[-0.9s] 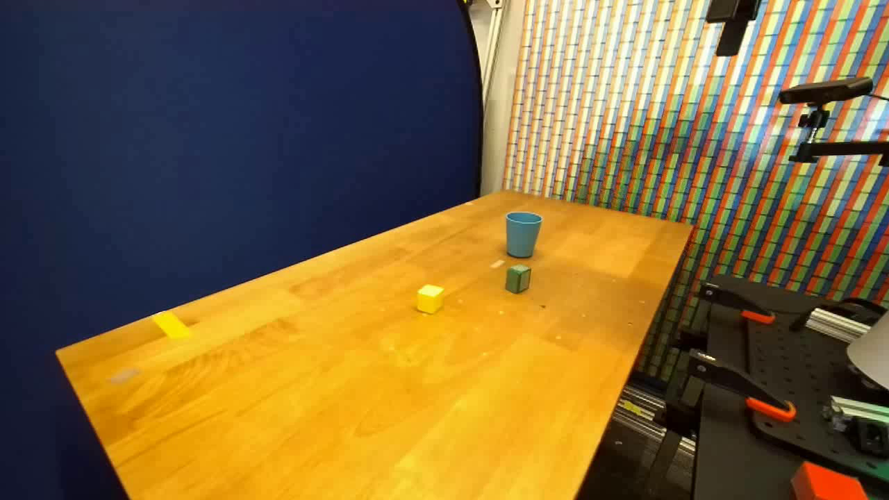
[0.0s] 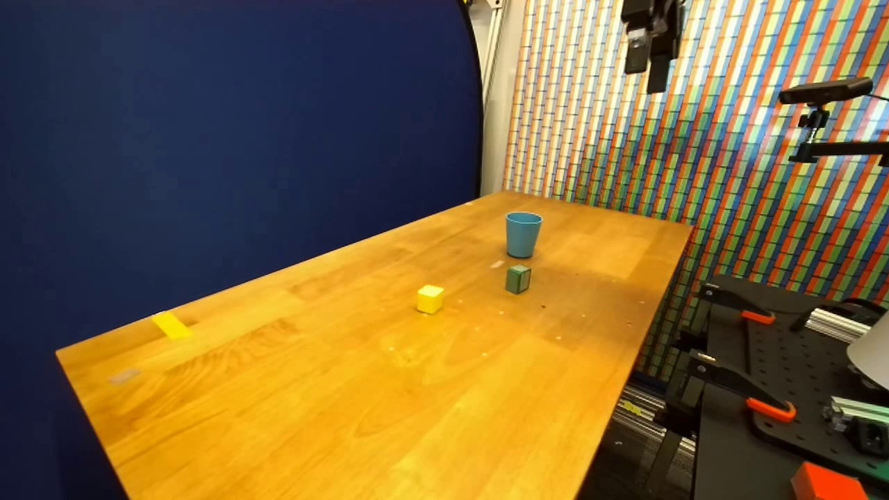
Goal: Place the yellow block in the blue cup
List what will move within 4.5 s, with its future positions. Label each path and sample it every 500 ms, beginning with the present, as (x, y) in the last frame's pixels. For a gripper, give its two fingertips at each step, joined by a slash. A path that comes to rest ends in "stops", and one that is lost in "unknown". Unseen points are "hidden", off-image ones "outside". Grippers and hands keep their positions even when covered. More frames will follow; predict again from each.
yellow block: (431, 299) (431, 299) (431, 299) (431, 299) (431, 299) (428, 284) (435, 245) (475, 214) (504, 202) (513, 204)
gripper: (652, 94)/(633, 77) (554, 158)/(526, 152) (479, 224)/(445, 227) (447, 266)/(409, 274) (446, 280)/(408, 291) (439, 298)/(422, 305) (439, 229)/(424, 231) (490, 193)/(476, 194) (513, 206)/(499, 207) (528, 206)/(513, 207)

